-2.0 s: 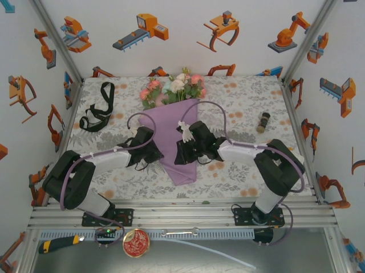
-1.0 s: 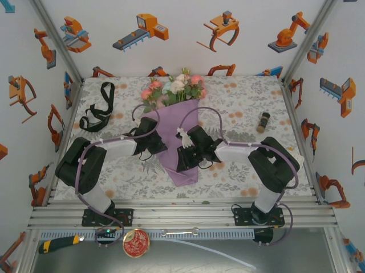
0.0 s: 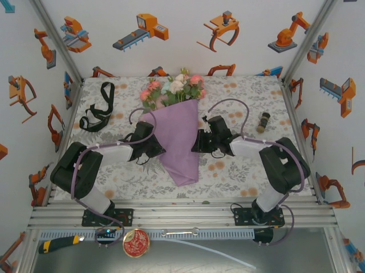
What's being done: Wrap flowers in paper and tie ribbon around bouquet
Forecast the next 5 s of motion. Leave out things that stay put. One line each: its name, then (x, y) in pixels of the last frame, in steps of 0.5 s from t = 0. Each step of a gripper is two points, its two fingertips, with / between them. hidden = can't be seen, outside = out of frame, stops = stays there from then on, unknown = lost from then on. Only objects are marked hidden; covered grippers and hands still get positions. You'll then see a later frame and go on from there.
robot's left gripper: (160, 144)/(160, 143) (160, 144)/(161, 144) (162, 145)/(162, 145) (157, 147)/(160, 145) (139, 113)/(142, 111) (146, 118)/(148, 116) (121, 112)/(131, 105) (93, 100)/(104, 97) (106, 101)/(111, 101) (111, 103)/(111, 103) (103, 77)/(103, 77)
robot's right gripper: (193, 142)/(198, 142) (194, 118)/(198, 119) (195, 106)/(199, 107) (194, 97)/(197, 98) (187, 108)/(190, 108) (172, 159)/(175, 158) (201, 116)/(210, 116) (206, 118)/(216, 119) (207, 117)/(217, 118) (204, 114)/(214, 115) (206, 112)/(216, 112)

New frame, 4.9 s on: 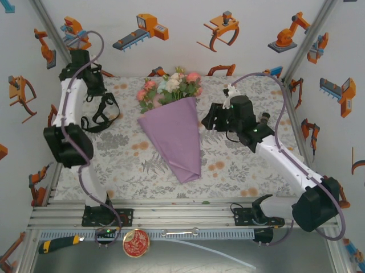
black ribbon with gold lettering: (101, 115) (115, 119) (129, 123) (130, 124) (146, 142) (149, 147) (160, 150) (170, 154) (178, 160) (185, 171) (187, 172)
robot's left gripper: (103, 86)/(103, 86) (128, 68)/(128, 68) (146, 76)/(146, 76) (142, 76)/(148, 75) (97, 106)/(104, 103) (107, 111)/(114, 110) (110, 111)/(111, 111) (66, 102)/(66, 102) (44, 141)/(44, 141) (65, 153)/(65, 153) (76, 132)/(81, 119)
robot's right gripper: (206, 112)/(216, 113) (174, 112)/(184, 104) (148, 104)/(156, 91) (150, 87)/(150, 87) (180, 111)/(180, 111) (185, 119)/(185, 119) (190, 120)/(190, 120) (274, 102)/(274, 102) (306, 129)/(306, 129) (296, 133)/(296, 133) (258, 122)/(270, 129)

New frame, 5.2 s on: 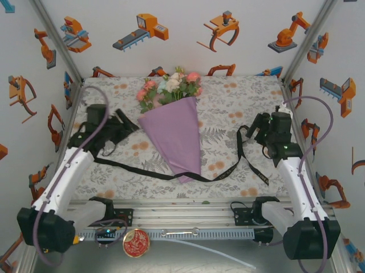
flower bouquet in purple paper: (173, 120) (173, 120) (173, 120) (173, 120) (173, 120) (172, 119) (172, 119) (173, 125) (174, 130) stops
black ribbon with gold lettering: (187, 172) (187, 172) (184, 173) (180, 173) stops
robot's left gripper: (120, 126)/(129, 120) (174, 165)/(182, 172) (172, 174)/(172, 174) (145, 164)/(157, 169) (143, 143)/(154, 131) (149, 143)/(154, 136) (151, 134)/(151, 134) (153, 124)/(153, 124) (151, 147)/(155, 142) (119, 145)/(127, 136) (108, 175)/(113, 165)
robot's right gripper: (255, 123)/(270, 131) (243, 127)/(257, 132) (243, 127)/(256, 132) (242, 127)/(256, 132) (211, 126)/(223, 131) (199, 125)/(210, 130) (193, 132)/(195, 133) (192, 125)/(192, 125) (193, 145)/(196, 146) (228, 125)/(236, 131) (240, 148)/(245, 151)

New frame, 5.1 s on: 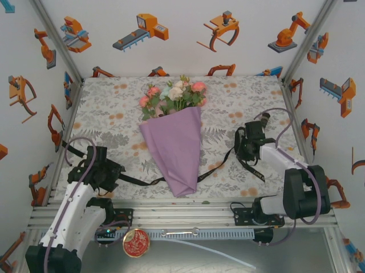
black ribbon with gold lettering: (178, 173) (173, 173) (175, 166) (176, 161) (169, 159) (161, 158) (158, 159) (157, 159) (158, 156) (159, 152) (162, 150)
robot's left gripper: (107, 179)/(113, 168) (103, 177)/(108, 167) (101, 147)/(101, 147) (105, 136)/(105, 136) (115, 143)/(115, 143) (118, 157)/(118, 157) (106, 166)/(106, 166) (101, 163)/(101, 163) (104, 163)/(104, 163) (117, 158)/(117, 158) (154, 124)/(154, 124)
robot's right gripper: (241, 150)/(242, 150) (243, 137)/(243, 137) (255, 122)/(255, 122) (262, 105)/(262, 105) (162, 116)/(165, 116) (157, 112)/(174, 111) (149, 133)/(160, 130) (134, 164)/(140, 161) (136, 147)/(136, 147) (119, 117)/(128, 116) (184, 102)/(195, 102)

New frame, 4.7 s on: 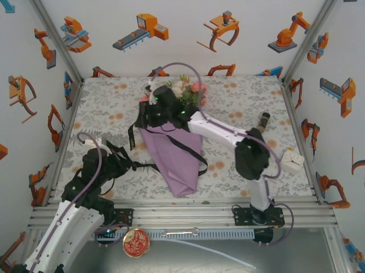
black ribbon with gold lettering: (160, 151) (164, 149) (167, 147) (168, 145) (168, 143) (170, 142) (170, 142) (170, 142) (169, 143) (171, 139) (172, 140)
robot's left gripper: (124, 154)/(124, 154) (180, 112)/(190, 114) (134, 98)/(149, 96) (113, 139)/(129, 132) (115, 140)/(131, 133) (142, 131)/(155, 130) (174, 125)/(183, 134) (162, 121)/(172, 129) (146, 121)/(158, 125) (181, 132)/(188, 142) (189, 130)/(195, 142)
robot's right gripper: (136, 115)/(145, 114) (205, 110)/(218, 112) (194, 120)/(207, 116) (158, 126)/(163, 118) (158, 119)/(158, 119) (194, 94)/(197, 94) (194, 101)/(203, 100) (175, 111)/(182, 107) (174, 121)/(176, 119) (186, 90)/(186, 90) (188, 94)/(188, 94)

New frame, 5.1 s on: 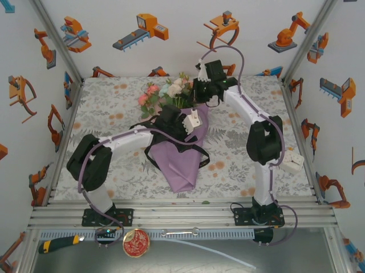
black ribbon with gold lettering: (172, 140) (171, 141) (170, 142) (168, 144) (166, 145) (166, 145) (167, 146) (170, 147) (172, 147) (173, 147) (178, 144)
robot's left gripper: (191, 129)/(197, 142) (192, 141)/(192, 143) (190, 136)/(190, 136) (190, 129)/(190, 129) (194, 119)/(194, 119) (193, 121)/(193, 121) (187, 119)/(187, 119) (157, 120)/(165, 120) (129, 142)/(135, 134) (132, 138)/(132, 138) (89, 131)/(89, 131)
robot's right gripper: (189, 94)/(189, 94) (190, 95)/(190, 95) (193, 112)/(193, 112) (202, 120)/(209, 121) (188, 140)/(195, 138) (185, 146)/(188, 144) (189, 136)/(189, 136) (214, 136)/(214, 136) (210, 138)/(210, 138) (214, 132)/(214, 132) (240, 119)/(240, 119)

